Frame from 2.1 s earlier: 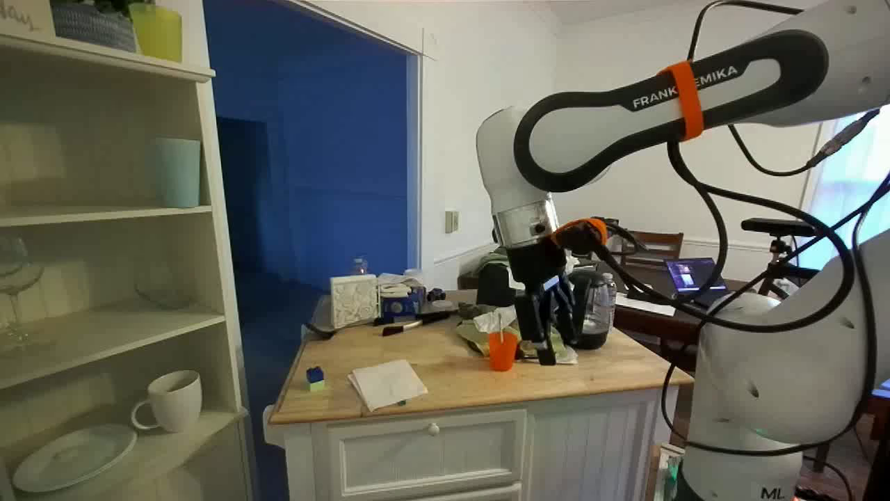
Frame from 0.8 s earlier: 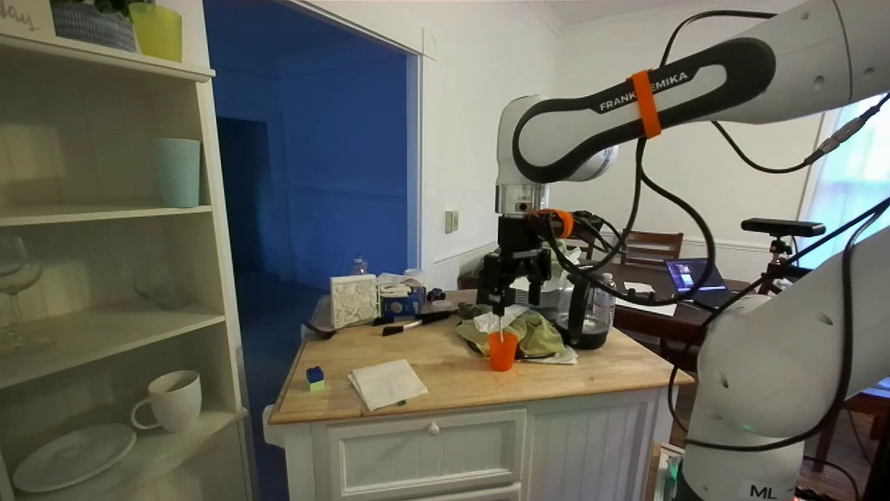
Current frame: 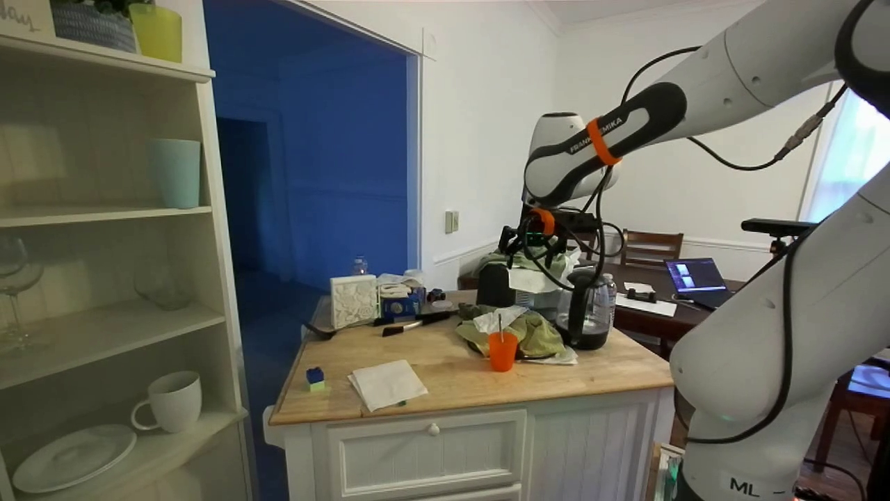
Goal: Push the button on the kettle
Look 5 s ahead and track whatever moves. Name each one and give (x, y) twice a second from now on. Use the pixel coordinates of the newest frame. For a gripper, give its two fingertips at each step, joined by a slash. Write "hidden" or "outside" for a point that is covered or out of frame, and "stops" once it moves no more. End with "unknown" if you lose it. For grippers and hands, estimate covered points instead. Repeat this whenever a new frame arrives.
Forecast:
gripper: (545, 266)/(511, 266) (555, 264)/(519, 264) (554, 264)/(519, 264) (558, 270)/(524, 269) (557, 273)/(539, 272) (564, 272)/(564, 272) (577, 273)/(575, 273) (580, 281)/(579, 281) stops

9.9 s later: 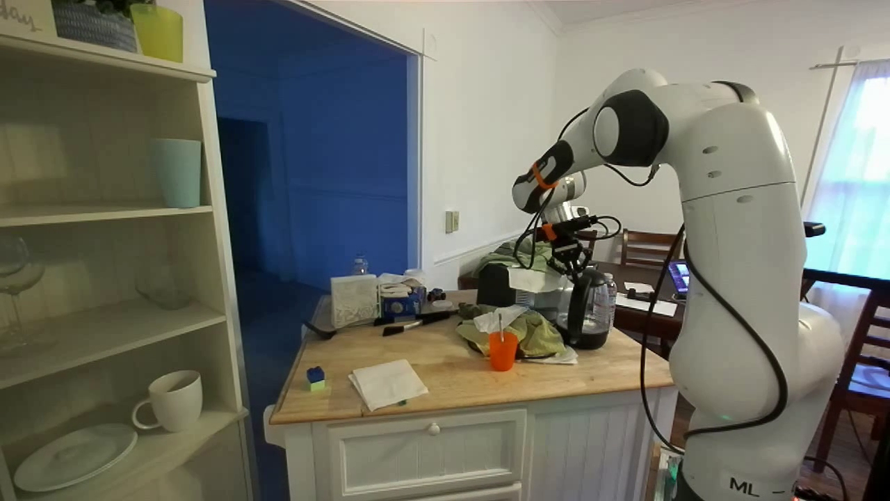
gripper: (580, 286)/(580, 286) (576, 284)/(576, 284) (581, 283)/(581, 283) (597, 283)/(597, 284) (605, 286)/(604, 286) (598, 288)/(598, 288) stops

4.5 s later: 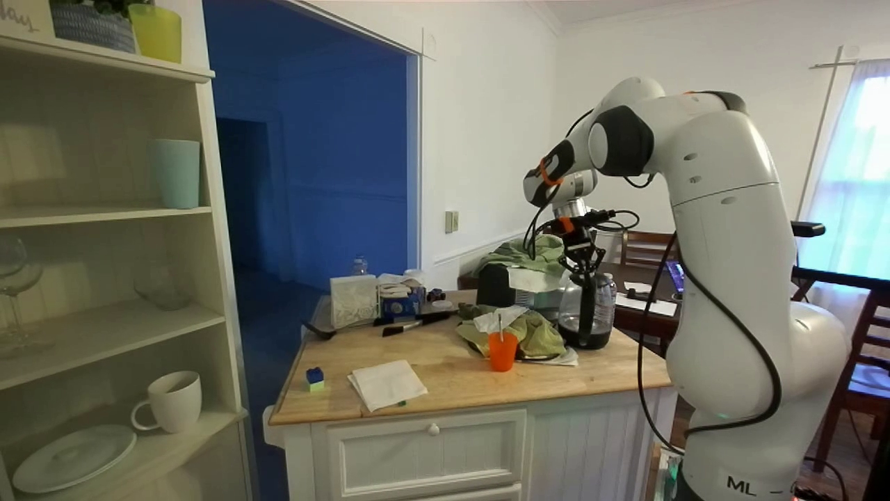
gripper: (592, 286)/(592, 286) (592, 286)/(591, 286) (591, 286)/(591, 286) (591, 286)/(590, 286) (589, 285)/(588, 285) (588, 285)/(588, 285) (588, 285)/(588, 285) (589, 285)/(588, 285) (593, 283)/(589, 284) (623, 269)/(601, 275) (648, 250)/(614, 256)

